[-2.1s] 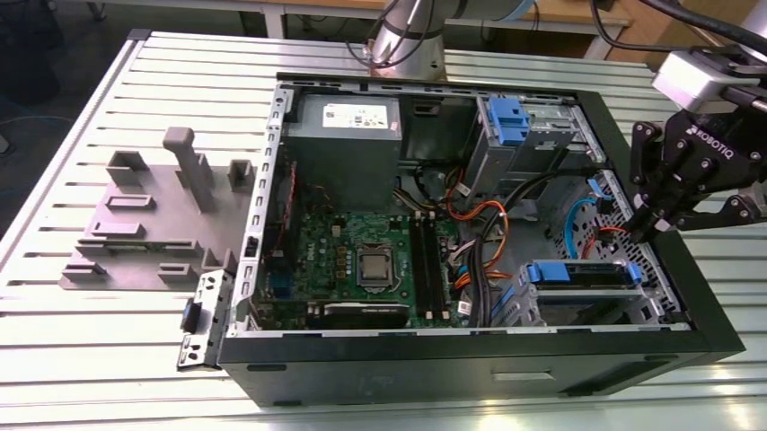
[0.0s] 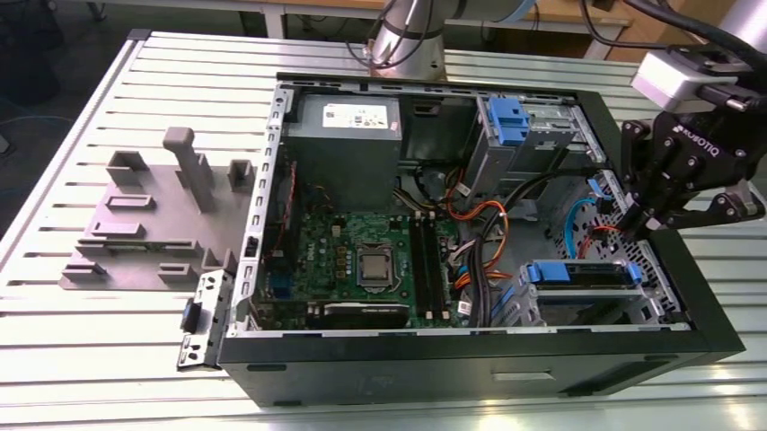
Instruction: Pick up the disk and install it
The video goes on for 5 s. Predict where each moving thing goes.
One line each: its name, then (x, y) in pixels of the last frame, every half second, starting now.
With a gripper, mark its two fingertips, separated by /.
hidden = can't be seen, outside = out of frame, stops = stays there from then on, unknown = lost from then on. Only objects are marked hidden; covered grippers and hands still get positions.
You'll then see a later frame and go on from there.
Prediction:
gripper: (628, 230)/(634, 236) (627, 232)/(632, 238) (623, 231)/(628, 237) (622, 232)/(626, 238) (622, 237)/(626, 243) (618, 238)/(623, 244) (617, 239)/(621, 245) (616, 244)/(621, 251) stops

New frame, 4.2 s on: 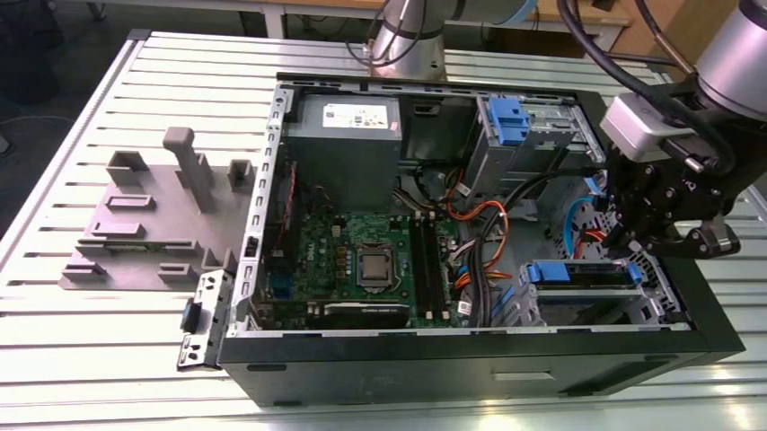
gripper: (614, 246)/(619, 253) (614, 247)/(618, 253) (611, 247)/(615, 254) (609, 249)/(613, 256) (608, 251)/(612, 258) (607, 253)/(611, 259) stops

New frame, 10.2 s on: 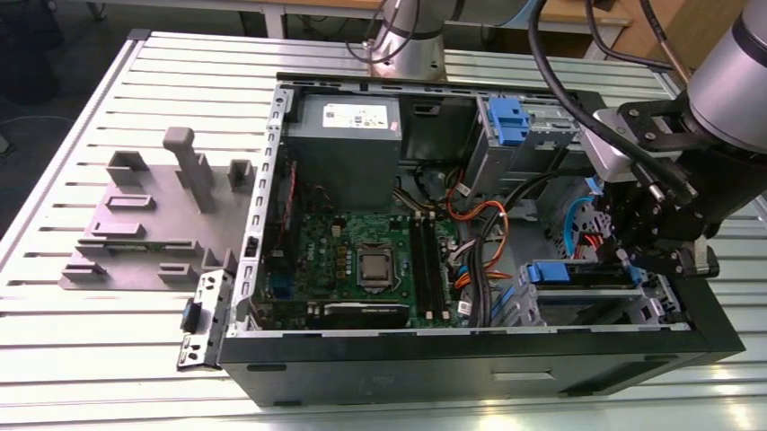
gripper: (609, 257)/(610, 257) (610, 256)/(610, 257) (610, 256)/(610, 257) (609, 256)/(609, 257) (601, 256)/(601, 257) (599, 256)/(599, 257) (591, 256)/(591, 257) (593, 252)/(593, 252) (598, 242)/(598, 243) (602, 234)/(602, 234) (605, 227)/(606, 227)

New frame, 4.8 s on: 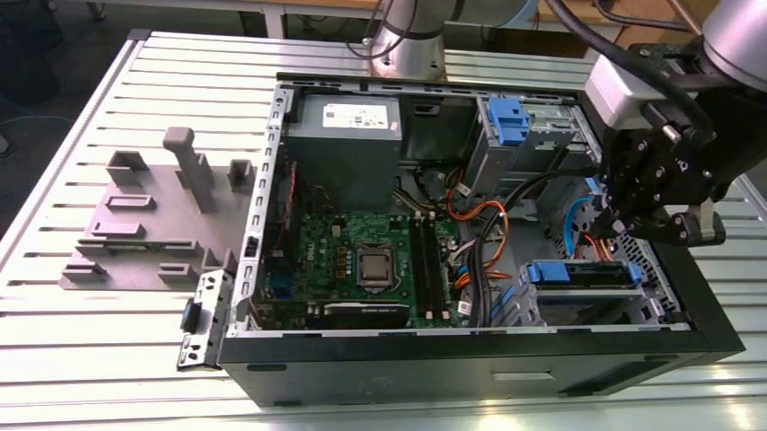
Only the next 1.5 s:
gripper: (604, 230)/(604, 231) (606, 223)/(606, 223) (604, 216)/(604, 216) (602, 208)/(602, 209)

